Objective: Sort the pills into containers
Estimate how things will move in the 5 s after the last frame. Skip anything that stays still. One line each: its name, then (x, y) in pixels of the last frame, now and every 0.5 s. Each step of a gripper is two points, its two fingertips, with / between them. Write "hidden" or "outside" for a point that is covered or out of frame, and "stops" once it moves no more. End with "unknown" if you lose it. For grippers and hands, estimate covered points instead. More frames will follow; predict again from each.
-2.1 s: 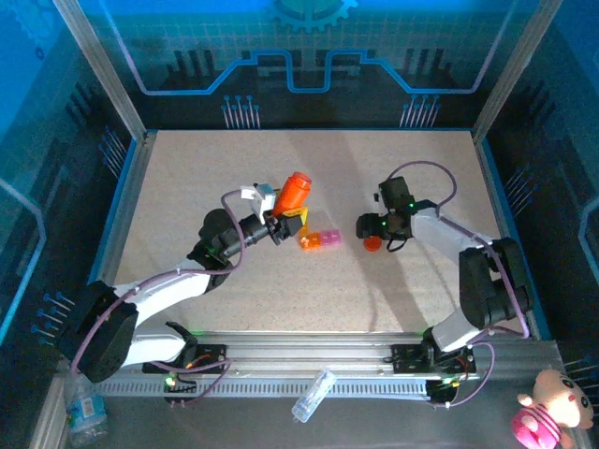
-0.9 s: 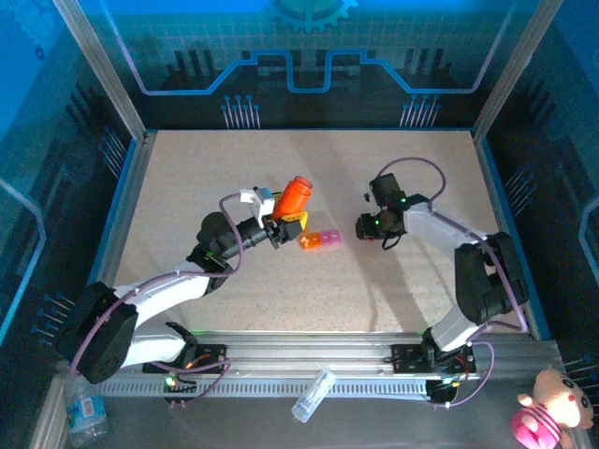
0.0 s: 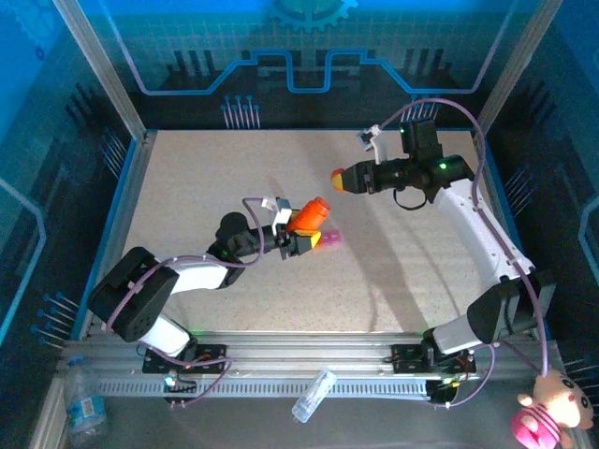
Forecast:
orange pill bottle: (308, 218) (312, 218) (313, 217) (315, 215) (316, 214) stops
orange bottle cap: (338, 179) (335, 192) (335, 196) (334, 199) (334, 203) (333, 202) stops
robot's left gripper: (313, 221)/(318, 234) (316, 219)/(321, 234) (319, 221)/(323, 235) (320, 223)/(323, 238) (322, 217)/(325, 231) stops
robot's right gripper: (336, 181)/(344, 180) (334, 195)/(340, 192) (330, 202)/(334, 199) (331, 207)/(335, 203) (332, 207)/(336, 203) (331, 205)/(335, 202) (330, 203)/(335, 203) (327, 199)/(337, 199) (344, 198)/(355, 194) (331, 198)/(339, 194) (330, 200)/(336, 199)

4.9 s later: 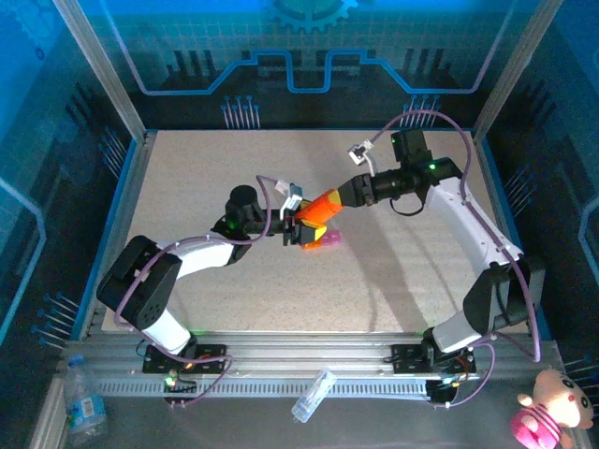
orange pill bottle: (317, 210) (314, 209) (314, 201) (312, 198) (312, 198) (312, 198) (312, 199) (312, 199) (312, 199) (314, 200) (316, 203)
orange bottle cap: (332, 199) (328, 196) (326, 187) (324, 183) (323, 183) (323, 183) (322, 184) (321, 185) (320, 185) (322, 186) (325, 190)
robot's left gripper: (323, 215)/(325, 229) (316, 216)/(321, 228) (319, 203)/(324, 217) (318, 199)/(323, 213) (318, 198)/(323, 213) (319, 199)/(324, 214) (319, 201)/(324, 215) (318, 203)/(324, 216) (317, 201)/(323, 214) (321, 204)/(326, 218) (325, 210)/(327, 224)
robot's right gripper: (331, 199)/(336, 197) (322, 195)/(329, 197) (324, 189)/(335, 194) (334, 183)/(347, 178) (325, 183)/(338, 175) (320, 188)/(332, 180) (323, 189)/(330, 184) (318, 189)/(328, 187) (312, 185)/(329, 186) (327, 176)/(344, 167) (323, 188)/(335, 177)

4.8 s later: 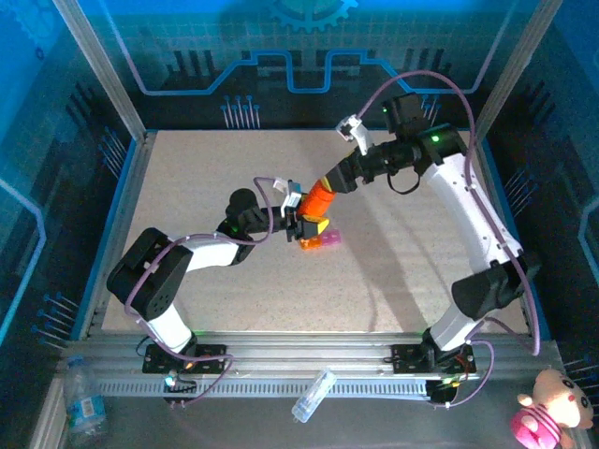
robot's right gripper: (324, 182)/(337, 170) (321, 194)/(331, 183) (322, 195)/(329, 189) (321, 194)/(331, 192) (324, 181)/(342, 178) (327, 184)/(340, 170) (324, 190)/(333, 181) (324, 192)/(331, 187) (314, 191)/(325, 189) (325, 180)/(343, 178) (325, 182)/(339, 171)

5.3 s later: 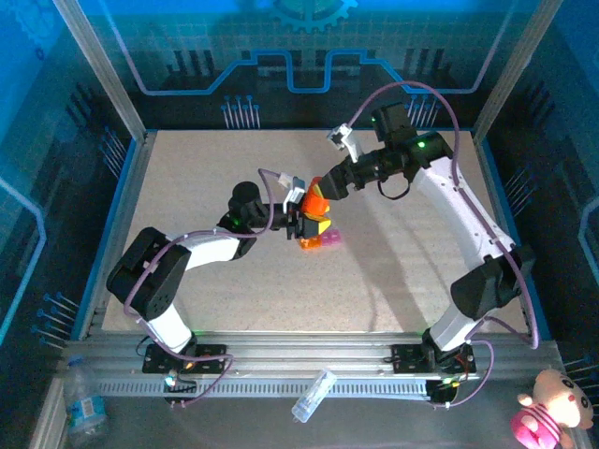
robot's right gripper: (315, 190)/(329, 179) (317, 192)/(323, 186) (323, 195)/(330, 190) (321, 193)/(333, 192) (333, 185)/(347, 177) (328, 188)/(339, 180) (326, 188)/(332, 183) (318, 185)/(330, 185) (323, 187)/(343, 187) (329, 176)/(343, 169) (317, 187)/(328, 179)

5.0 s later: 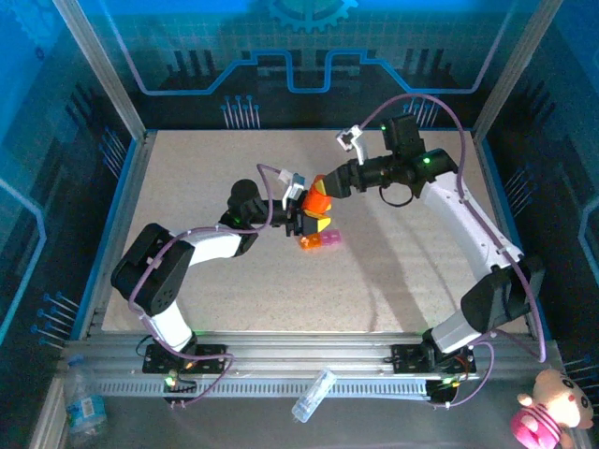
robot's right gripper: (318, 187)/(327, 180) (320, 191)/(329, 187) (315, 191)/(335, 191) (341, 179)/(360, 171) (330, 188)/(345, 179) (322, 186)/(337, 178) (319, 188)/(330, 182) (320, 190)/(328, 186) (316, 188)/(329, 189) (337, 173)/(351, 169) (320, 180)/(331, 172)

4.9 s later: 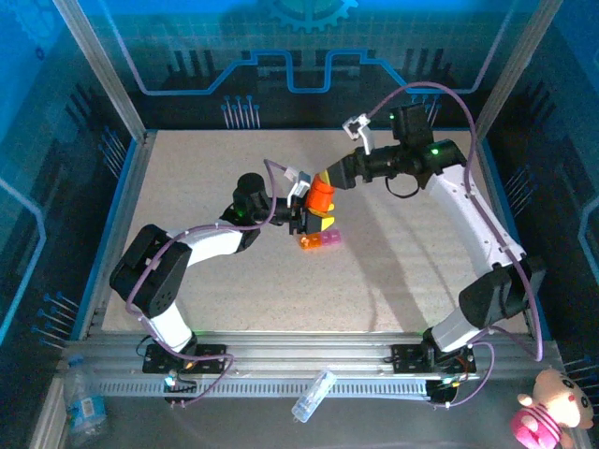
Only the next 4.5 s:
robot's right gripper: (322, 176)/(334, 168) (320, 183)/(326, 178) (328, 188)/(333, 184) (331, 191)/(339, 191) (332, 183)/(345, 186) (342, 163)/(356, 158) (329, 180)/(339, 173) (327, 186)/(333, 183) (328, 190)/(336, 190) (325, 185)/(341, 189)

